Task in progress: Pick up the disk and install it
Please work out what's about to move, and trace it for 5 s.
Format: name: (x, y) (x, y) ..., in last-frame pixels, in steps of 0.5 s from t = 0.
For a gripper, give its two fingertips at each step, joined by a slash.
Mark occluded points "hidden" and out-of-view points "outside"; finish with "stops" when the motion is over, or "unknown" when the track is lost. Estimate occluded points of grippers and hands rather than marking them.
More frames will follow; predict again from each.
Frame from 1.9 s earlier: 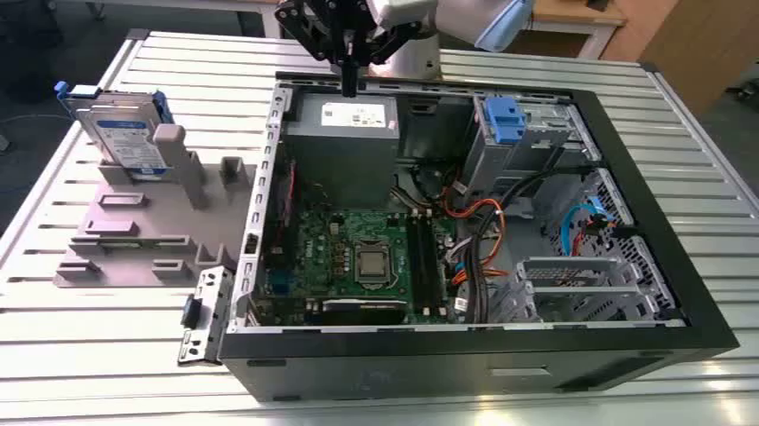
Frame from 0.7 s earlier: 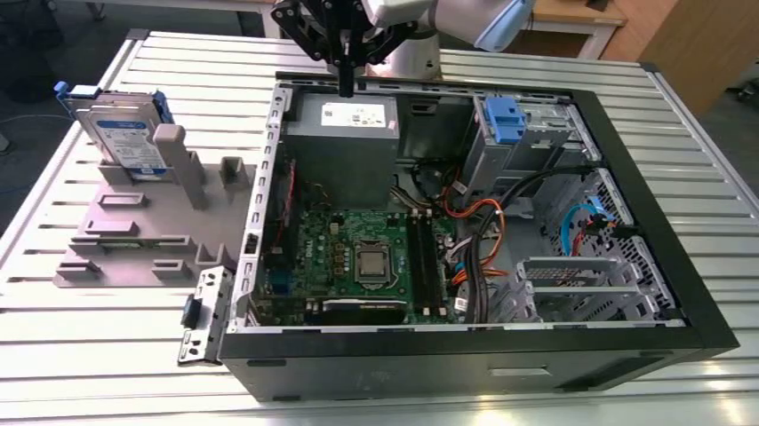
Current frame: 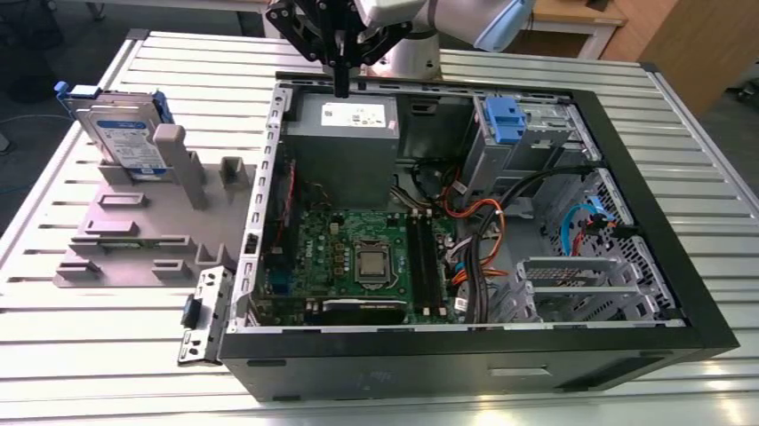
gripper: (346, 94)/(345, 94) (343, 95)/(343, 95) (339, 97)/(339, 97) (329, 101)/(328, 101) (327, 101)/(327, 101) (327, 101)/(326, 101) stops

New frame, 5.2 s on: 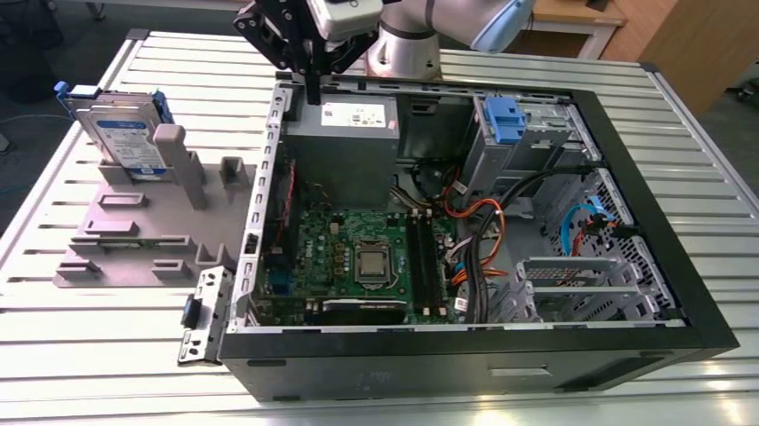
gripper: (320, 101)/(319, 101) (318, 102)/(317, 102) (315, 102)/(315, 102) (312, 102)/(311, 102) (303, 102)/(302, 102) (303, 102)/(302, 102) (299, 102)/(298, 102) (289, 102)/(289, 102) (284, 102)/(284, 102) stops

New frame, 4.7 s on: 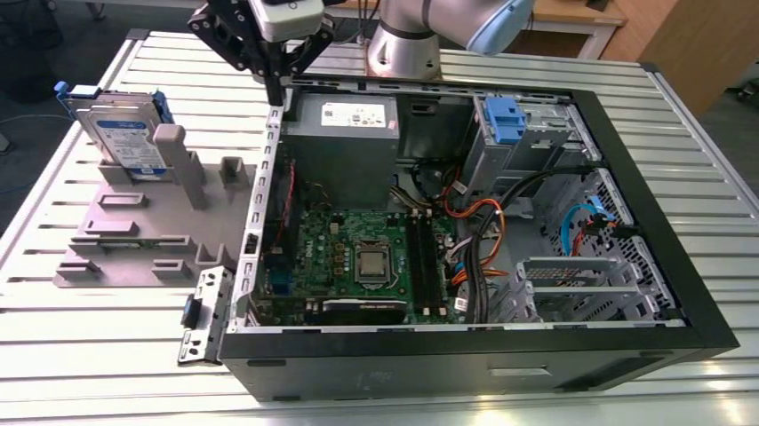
gripper: (282, 102)/(282, 102) (281, 102)/(280, 102) (277, 103)/(277, 102) (273, 102)/(273, 102) (267, 100)/(266, 100) (259, 97)/(258, 97) (249, 96)/(248, 96) (244, 97)/(243, 97) (241, 97)/(240, 97) (238, 97)/(237, 97) (234, 98)/(234, 98)

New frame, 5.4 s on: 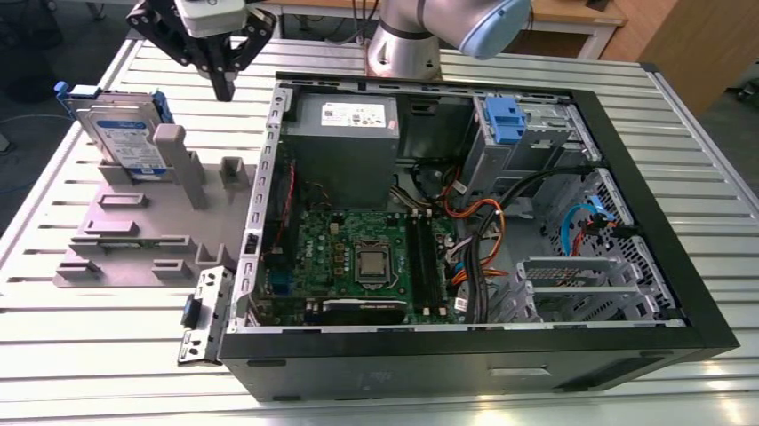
gripper: (231, 98)/(231, 98) (228, 98)/(227, 98) (224, 99)/(224, 99) (221, 99)/(220, 99) (218, 100)/(217, 99) (214, 100)/(214, 100) (214, 100)/(213, 100) (210, 100)/(209, 100) (204, 100)/(204, 100) (199, 100)/(198, 100) (195, 100)/(195, 100)

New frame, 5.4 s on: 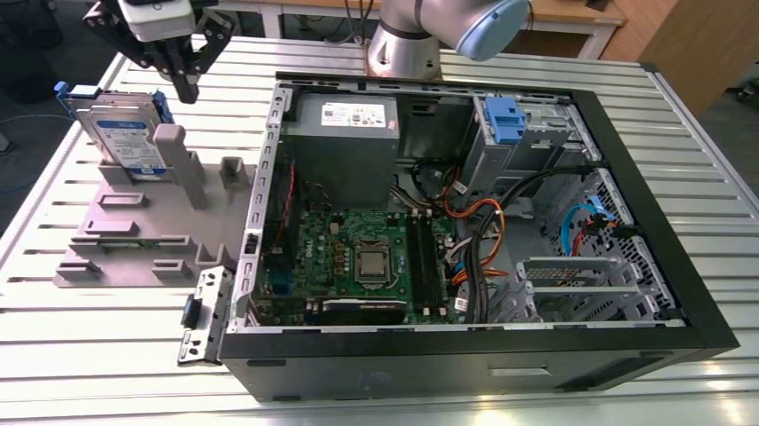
gripper: (195, 101)/(194, 101) (190, 100)/(189, 100) (180, 98)/(179, 98) (169, 94)/(168, 93) (151, 91)/(151, 91) (132, 89)/(132, 89) (113, 87)/(112, 87) (96, 85)/(96, 85) (88, 84)/(88, 84) stops

